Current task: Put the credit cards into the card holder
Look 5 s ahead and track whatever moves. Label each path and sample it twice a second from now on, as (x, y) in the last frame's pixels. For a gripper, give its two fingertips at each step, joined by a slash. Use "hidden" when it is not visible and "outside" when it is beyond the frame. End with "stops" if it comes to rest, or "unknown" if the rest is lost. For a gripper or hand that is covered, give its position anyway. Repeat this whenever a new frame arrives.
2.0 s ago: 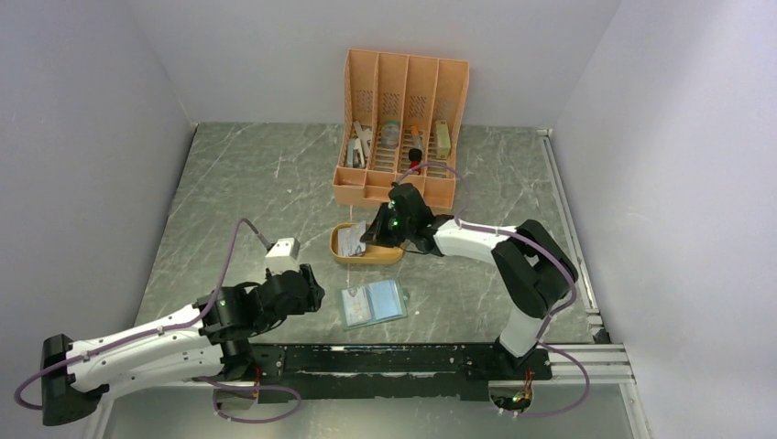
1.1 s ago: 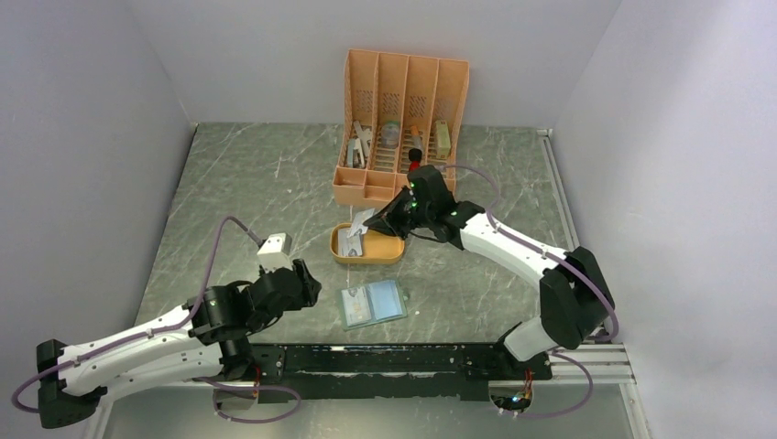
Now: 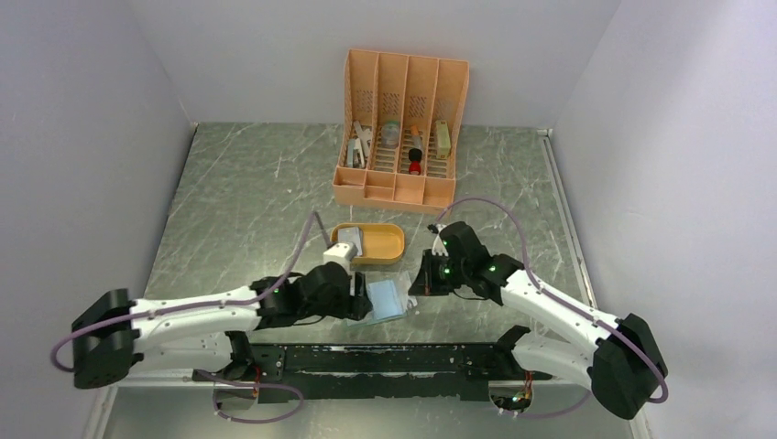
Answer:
silver credit card: (408, 295) (409, 307) (410, 304) (411, 307) (411, 311) (410, 312) (406, 314) (401, 315) (391, 317) (385, 316) (385, 312)
robot's left gripper: (349, 300)/(371, 306) (366, 299)/(388, 304) (369, 298)/(389, 303) (374, 299)/(377, 299) (376, 299)/(376, 299) (376, 299)/(376, 300) (375, 300)/(375, 300) (368, 294)/(377, 296) (361, 289)/(380, 294) (362, 291)/(380, 296) (365, 295)/(366, 295)
robot's right gripper: (410, 292)/(410, 292) (413, 303)/(414, 303) (415, 299)/(415, 299) (415, 304)/(415, 304) (415, 310)/(416, 310) (416, 313)/(416, 313) (409, 313)/(410, 313) (405, 313)/(405, 313) (395, 318)/(396, 318) (388, 317)/(389, 317) (391, 312)/(391, 312)

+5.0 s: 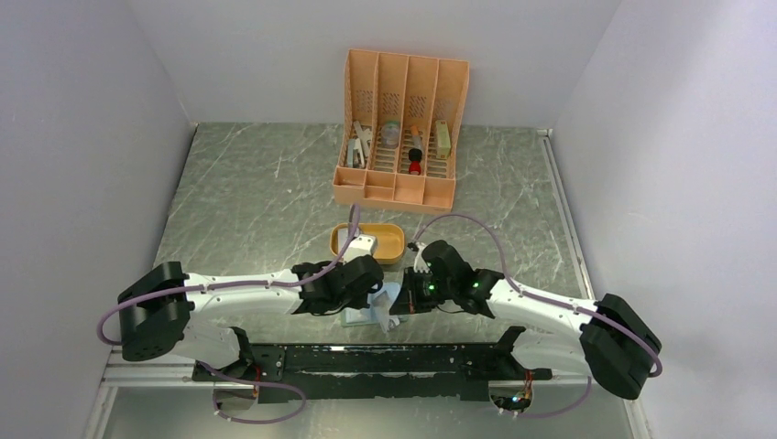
silver credit card: (385, 312) (385, 311) (382, 309) (379, 309) (376, 309) (374, 307) (372, 305) (369, 304) (367, 304) stops
robot's left gripper: (365, 294)/(365, 295) (352, 295)/(354, 296) (342, 299)/(346, 299) (337, 303)/(341, 303) stops
robot's right gripper: (391, 312)/(391, 312) (392, 311)/(393, 311) (387, 308)/(387, 308) (383, 309)/(384, 309) (379, 308)/(379, 308) (379, 305)/(380, 306) (377, 303)/(377, 303) (376, 302)/(376, 302) (373, 305)/(373, 305) stops

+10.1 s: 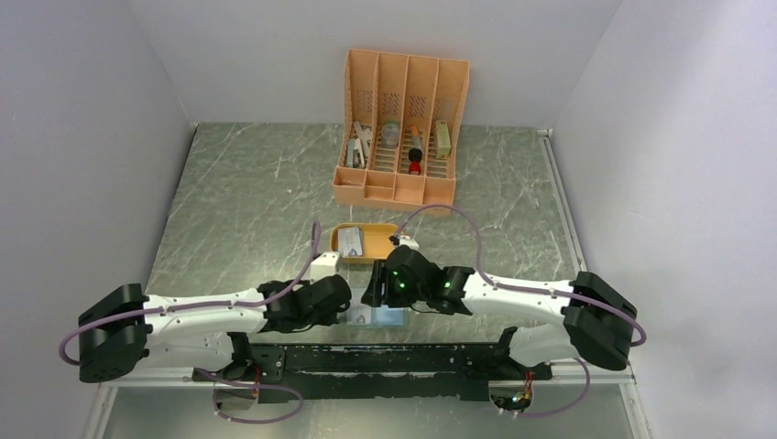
silver credit card: (350, 243) (350, 243) (350, 243) (350, 243) (352, 243) (353, 243) (354, 242) (357, 241) (358, 239) (360, 228) (362, 224)
robot's left gripper: (336, 310)/(336, 310) (316, 287)/(332, 288) (305, 288)/(321, 288) (306, 290)/(321, 289) (306, 290)/(321, 290) (306, 291)/(321, 291) (306, 291)/(321, 291) (306, 291)/(321, 291) (306, 291)/(321, 291) (307, 291)/(321, 291) (306, 283)/(320, 282)
robot's right gripper: (363, 299)/(381, 299) (365, 269)/(382, 269) (348, 238)/(368, 241) (350, 244)/(367, 246) (355, 244)/(366, 246) (354, 244)/(369, 248) (356, 245)/(367, 248) (362, 244)/(368, 246) (366, 242)/(367, 242) (367, 233)/(368, 233) (370, 222)/(370, 222)

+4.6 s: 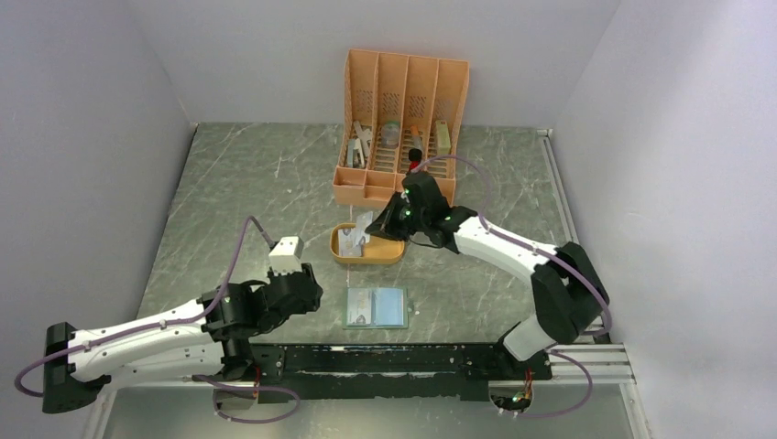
silver credit card: (361, 227) (363, 224) (388, 265) (405, 301) (408, 310) (407, 310) (407, 311) (403, 312) (397, 313) (392, 316) (388, 318)
robot's left gripper: (307, 289)/(321, 289) (306, 283)/(320, 282) (335, 288)/(352, 291) (362, 302)/(379, 307) (367, 305)/(384, 310) (369, 307)/(384, 312) (372, 309)/(377, 310) (370, 305)/(385, 309) (370, 300)/(388, 305) (366, 298)/(386, 301) (368, 299)/(376, 300)
robot's right gripper: (368, 230)/(368, 231) (370, 222)/(370, 223) (392, 262)/(393, 262) (413, 307)/(413, 307) (412, 311)/(413, 311) (408, 312)/(408, 312) (412, 310)/(413, 310) (409, 313)/(410, 313) (401, 312)/(401, 312) (394, 317)/(394, 317) (393, 318)/(393, 318)

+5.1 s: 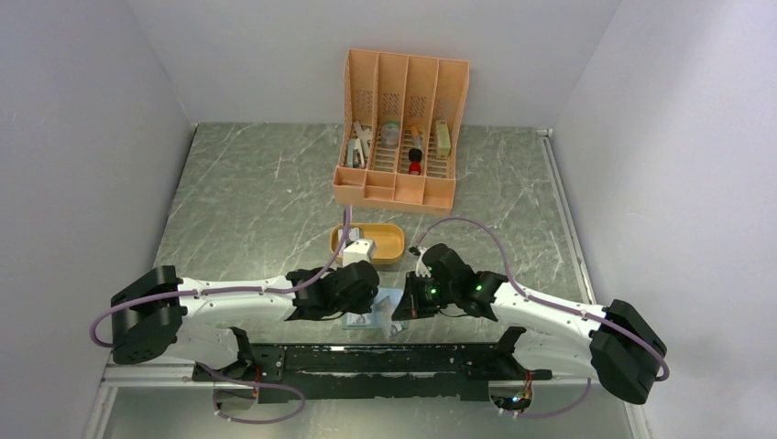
robot's left gripper: (370, 299)/(372, 300) (368, 299)/(368, 299) (375, 303)/(376, 304) (375, 301)/(384, 304) (373, 299)/(385, 302) (379, 302)/(380, 302) (370, 300)/(375, 301) (348, 305)/(351, 306) (342, 305)/(345, 306) (339, 303)/(343, 304) (331, 310)/(335, 310)

